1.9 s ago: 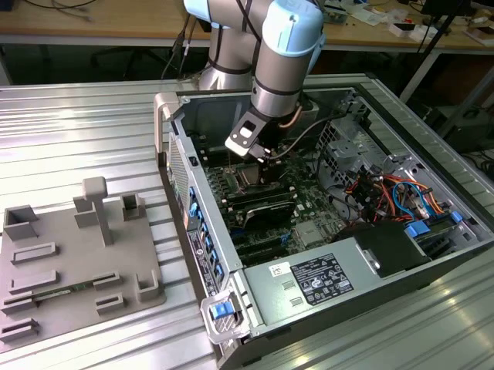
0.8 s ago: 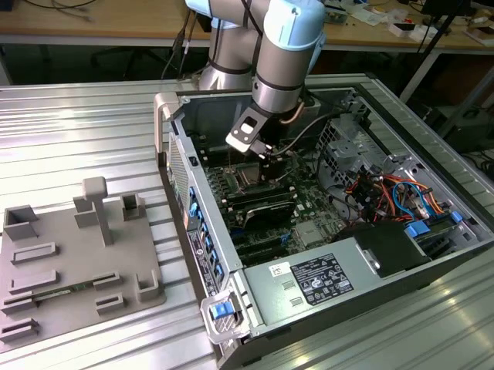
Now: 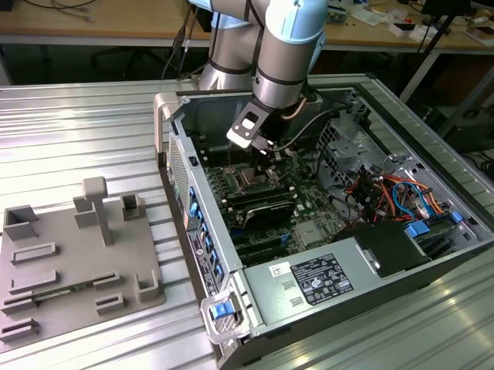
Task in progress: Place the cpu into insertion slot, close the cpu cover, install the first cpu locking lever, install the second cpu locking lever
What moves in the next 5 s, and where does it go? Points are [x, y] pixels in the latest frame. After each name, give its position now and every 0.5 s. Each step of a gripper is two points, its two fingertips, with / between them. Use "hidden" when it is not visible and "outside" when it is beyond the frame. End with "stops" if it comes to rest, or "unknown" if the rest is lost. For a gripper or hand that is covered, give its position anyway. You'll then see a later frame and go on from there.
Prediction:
gripper: [261, 170]/[257, 162] [259, 166]/[259, 166] [259, 166]/[259, 166] [259, 166]/[259, 166] [259, 166]/[259, 166] [261, 166]/[260, 166] [261, 164]/[261, 164] [262, 163]/[262, 163] [265, 163]/[265, 163] [266, 161]/[266, 161] [267, 159]/[267, 159]

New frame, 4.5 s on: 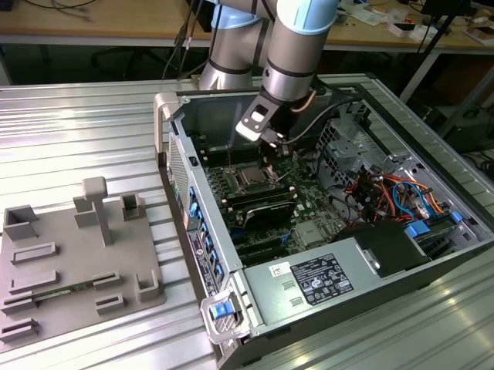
gripper: [266, 161]/[266, 161] [267, 159]/[267, 159] [268, 155]/[268, 155] [268, 155]/[268, 155] [268, 155]/[268, 155] [269, 155]/[269, 155] [276, 154]/[276, 154] [281, 152]/[281, 151] [285, 147]/[284, 147] [291, 146]/[291, 145] [298, 144]/[298, 144]

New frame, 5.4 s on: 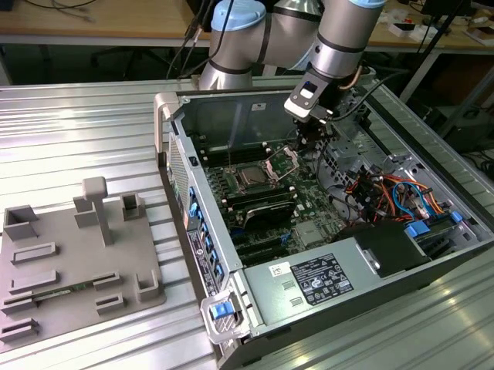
gripper: [303, 144]/[302, 143] [307, 144]/[307, 144] [306, 147]/[306, 147] [304, 149]/[304, 149] [300, 151]/[300, 150] [297, 151]/[296, 151] [293, 151]/[293, 151] [291, 152]/[290, 152] stops

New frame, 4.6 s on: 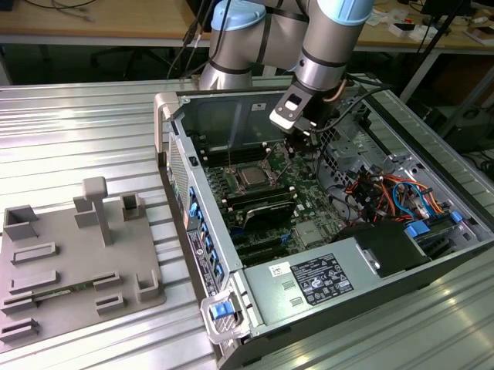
metal cpu cover frame: [277, 161] [276, 161] [275, 160] [274, 160] [273, 160] [272, 160] [266, 164] [255, 173] stops
gripper: [290, 152]/[290, 152] [288, 152]/[288, 152] [286, 153]/[286, 152] [284, 153]/[284, 153] [283, 153]/[283, 153] [281, 153]/[281, 153] [280, 154]/[280, 153] [279, 154]/[279, 154] stops

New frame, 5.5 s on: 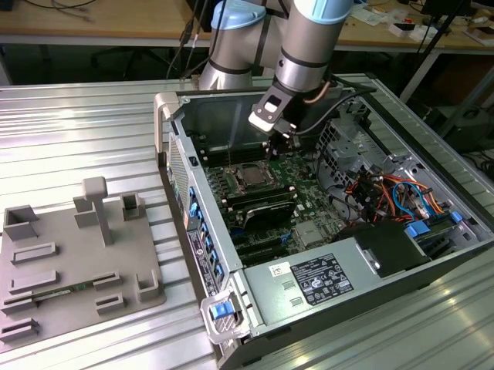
gripper: [274, 155]/[274, 154] [273, 155]/[273, 155] [272, 155]/[272, 155] [271, 155]/[271, 155] [271, 155]/[271, 155] [271, 155]/[271, 155] [267, 156]/[267, 156] [262, 157]/[262, 157] [257, 158]/[257, 158] stops

